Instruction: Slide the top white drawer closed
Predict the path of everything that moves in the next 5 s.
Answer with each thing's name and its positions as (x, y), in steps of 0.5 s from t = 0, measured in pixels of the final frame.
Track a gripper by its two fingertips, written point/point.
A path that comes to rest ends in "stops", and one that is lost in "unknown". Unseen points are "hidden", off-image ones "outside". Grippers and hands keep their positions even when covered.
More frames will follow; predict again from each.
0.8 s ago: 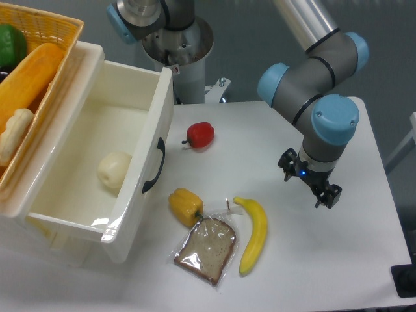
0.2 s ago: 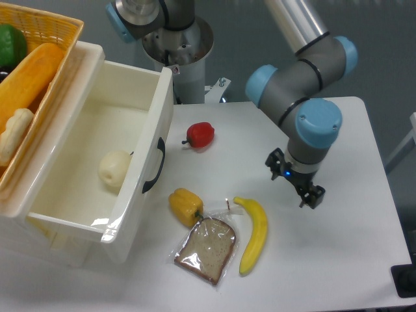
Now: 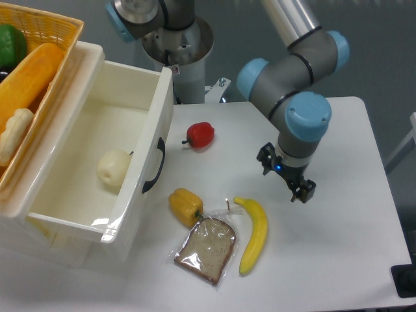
white drawer with black handle: (105, 155) (105, 155) (105, 155) (105, 155) (105, 155) (100, 153) (83, 150) (64, 147) (50, 144) (44, 142) (43, 142)
pale white pear: (114, 170) (114, 170) (114, 170) (114, 170) (114, 170) (109, 167) (91, 163) hidden hidden hidden hidden
gripper: (292, 198)/(266, 173) (276, 185)/(246, 164) (243, 180)/(238, 177) (205, 176)/(205, 176) (174, 173)/(174, 173) (161, 169)/(161, 169) (143, 164)/(143, 164) (121, 163)/(119, 162) (106, 162)/(105, 161) (100, 161)/(98, 160) (139, 181)/(119, 169)

